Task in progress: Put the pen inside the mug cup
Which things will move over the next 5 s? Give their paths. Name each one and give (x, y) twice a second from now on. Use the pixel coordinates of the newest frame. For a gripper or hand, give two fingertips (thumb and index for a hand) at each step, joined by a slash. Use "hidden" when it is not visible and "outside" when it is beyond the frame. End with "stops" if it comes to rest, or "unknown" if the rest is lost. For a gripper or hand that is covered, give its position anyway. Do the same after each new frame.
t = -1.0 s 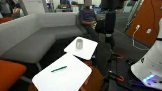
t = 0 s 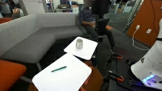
green pen: (59, 69) (59, 69) (59, 69) (59, 69) (59, 69) (59, 69) (59, 69) (59, 68) (59, 67) (56, 65) (62, 58)
seated person's hand: (95, 24)/(95, 26) (96, 24)/(96, 26) (96, 24)/(96, 26) (93, 6)/(93, 5) outside outside outside outside outside outside outside
gripper: (98, 34)/(100, 41) (74, 41)/(77, 48) (59, 53)/(62, 59) (57, 54)/(60, 60) (54, 57)/(58, 63) (54, 66)/(58, 73) (54, 66)/(57, 72) (53, 67)/(55, 71) (53, 70)/(53, 71) (49, 66)/(49, 67) (55, 57)/(55, 58)

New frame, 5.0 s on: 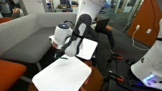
green pen: (62, 58) (66, 47) (68, 40) (68, 37) (69, 37) (69, 37) hidden hidden hidden hidden hidden
gripper: (55, 57)/(55, 58) (61, 43)/(61, 44) (65, 37)/(65, 38) (66, 33)/(65, 33) (66, 34)/(65, 34) (68, 33)/(67, 33) (75, 29)/(74, 30) (76, 28)/(75, 29) (78, 29)/(77, 29) (77, 33)/(76, 33) (79, 34)/(77, 35)

